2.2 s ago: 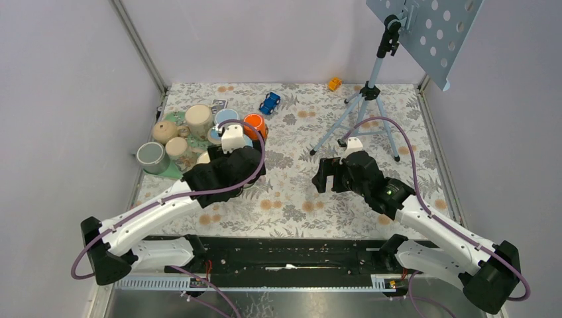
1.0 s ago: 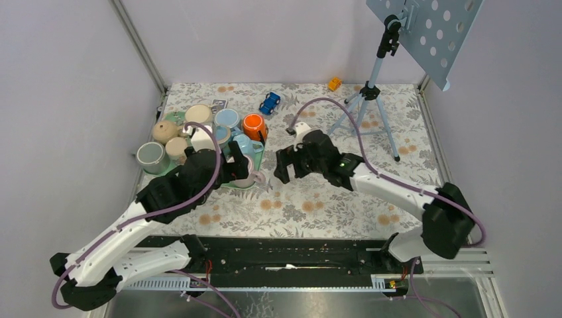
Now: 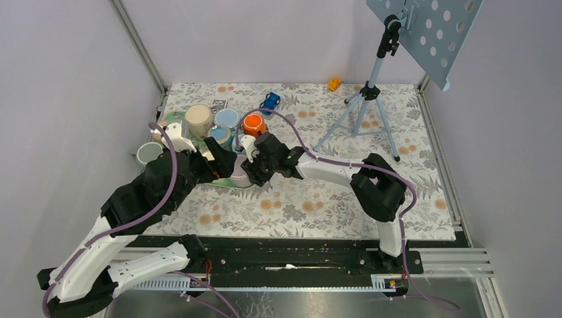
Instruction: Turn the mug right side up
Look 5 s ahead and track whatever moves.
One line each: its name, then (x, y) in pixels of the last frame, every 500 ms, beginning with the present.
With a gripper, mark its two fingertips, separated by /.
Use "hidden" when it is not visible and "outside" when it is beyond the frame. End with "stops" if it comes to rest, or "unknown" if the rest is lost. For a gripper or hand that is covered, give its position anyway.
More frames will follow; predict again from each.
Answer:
pink mug: (244, 173) (244, 173) (245, 173) (248, 172) (250, 170) (261, 168) (271, 174) (274, 173) (275, 169) stops
robot's left gripper: (208, 157)/(236, 153) (208, 157)/(236, 152) (210, 158)/(237, 153) (214, 160)/(240, 154) (217, 163)/(242, 157) (228, 168)/(251, 161) (239, 182)/(260, 175) (247, 193)/(264, 184) (258, 197)/(266, 188) (269, 191)/(274, 183) (272, 186)/(276, 178)
robot's right gripper: (251, 182)/(257, 173) (254, 181)/(256, 177) (254, 180)/(256, 176) (257, 178)/(260, 175) (258, 178)/(262, 176) (267, 176)/(271, 176) (275, 183)/(278, 185) (279, 185)/(281, 188) (279, 178)/(279, 182) stops

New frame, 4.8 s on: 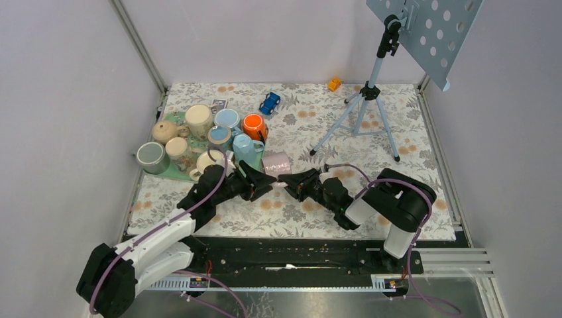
pink mug: (277, 166) (274, 162) (273, 160) (274, 157) (275, 154) (279, 157) (279, 163) (287, 167) (291, 167) (294, 155) (295, 140)
robot's left gripper: (272, 186)/(276, 178) (273, 186)/(276, 178) (275, 181)/(277, 175) (277, 177)/(278, 171) (277, 173)/(278, 170) (278, 172)/(280, 169) (277, 177)/(280, 175) (284, 180)/(287, 179) (284, 176)/(288, 176) (288, 164)/(293, 164) (292, 150)/(296, 150)
robot's right gripper: (279, 175)/(279, 178) (277, 172)/(277, 175) (276, 168)/(275, 172) (276, 165)/(275, 169) (276, 164)/(275, 168) (278, 163)/(275, 176) (283, 171)/(287, 187) (312, 160)/(327, 170) (331, 158)/(352, 163) (338, 162)/(361, 164) (341, 164)/(364, 166)

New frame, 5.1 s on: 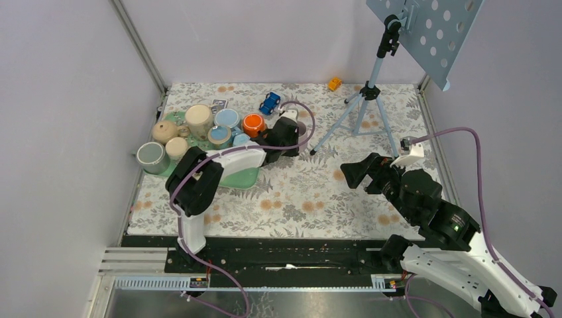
robot's left gripper: (293, 148)/(297, 148) (290, 143)/(305, 145) (285, 134)/(308, 135) (247, 144)/(272, 141) (219, 152)/(244, 144) (225, 148)/(248, 138) (231, 148)/(252, 133) (233, 154)/(251, 139) (232, 155)/(251, 141) (231, 159)/(250, 144) (235, 164)/(249, 146)
robot's right gripper: (341, 164)/(364, 166) (342, 165)/(365, 167) (344, 167)/(367, 170) (328, 175)/(352, 175) (313, 179)/(337, 176) (310, 179)/(333, 176) (310, 180)/(332, 177) (310, 181)/(332, 177) (309, 184)/(331, 180) (306, 186)/(328, 182) (305, 186)/(326, 182)

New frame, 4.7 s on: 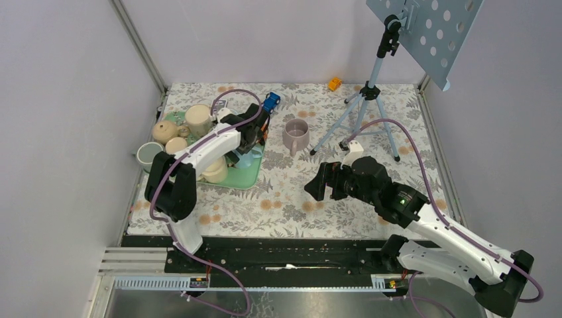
light blue faceted mug: (245, 155) (245, 155) (245, 156) (245, 158) (245, 156) (245, 157) (245, 157) (246, 161) (253, 154) (267, 143) (275, 139)
robot's left gripper: (235, 157)/(251, 139) (234, 165)/(248, 147) (236, 160)/(251, 148) (232, 163)/(254, 153) (238, 161)/(254, 144) (233, 164)/(246, 145) (234, 163)/(246, 147) (236, 165)/(250, 151) (243, 159)/(257, 144) (257, 149)/(268, 135) (266, 144)/(273, 131)
robot's right gripper: (305, 186)/(326, 182) (306, 187)/(327, 183) (306, 190)/(327, 186) (303, 190)/(324, 187) (303, 191)/(323, 187) (303, 191)/(324, 187) (303, 194)/(323, 190) (300, 193)/(320, 189) (296, 185)/(316, 185) (292, 152)/(304, 159) (290, 146)/(295, 157)

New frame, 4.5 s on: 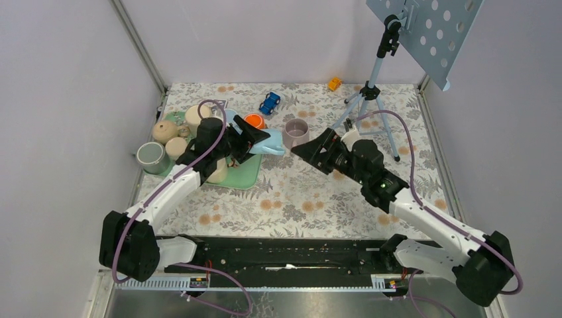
light blue faceted mug: (268, 142) (275, 139) (282, 136) (289, 134) (291, 133) (293, 133) (294, 135) (295, 137) (294, 142) (295, 143) (307, 147)
robot's left gripper: (258, 149)/(268, 134) (267, 143)/(273, 130) (275, 140)/(280, 130) (285, 139)/(289, 129) (289, 139)/(293, 130) (289, 139)/(293, 131) (287, 149)/(295, 139) (287, 145)/(297, 137) (288, 148)/(297, 141) (277, 148)/(281, 137) (264, 150)/(276, 139)
robot's right gripper: (292, 148)/(304, 157) (290, 146)/(294, 157) (287, 143)/(287, 152) (287, 143)/(286, 148) (288, 145)/(287, 149) (288, 146)/(289, 149) (293, 154)/(295, 156) (296, 152)/(298, 153) (296, 155)/(298, 157) (297, 155)/(299, 157) (308, 160)/(311, 161)

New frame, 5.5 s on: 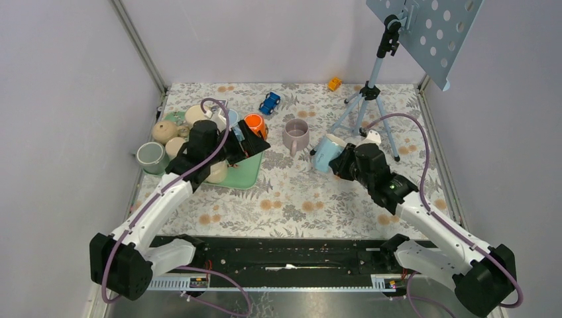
light blue faceted mug: (328, 154) (338, 159) (338, 159) (336, 161) (331, 164) (330, 165) (327, 163) (325, 162) stops
robot's left gripper: (252, 152)/(269, 144) (249, 155)/(267, 149) (249, 155)/(267, 149) (250, 159)/(268, 153) (253, 162)/(271, 157) stops
robot's right gripper: (331, 162)/(335, 163) (340, 161)/(344, 161) (342, 163)/(346, 163) (336, 165)/(341, 165) (330, 171)/(334, 171) (325, 174)/(329, 174) (318, 172)/(322, 172) (313, 172)/(318, 172) (318, 177)/(323, 177) (326, 184)/(330, 184) (326, 183)/(330, 183)

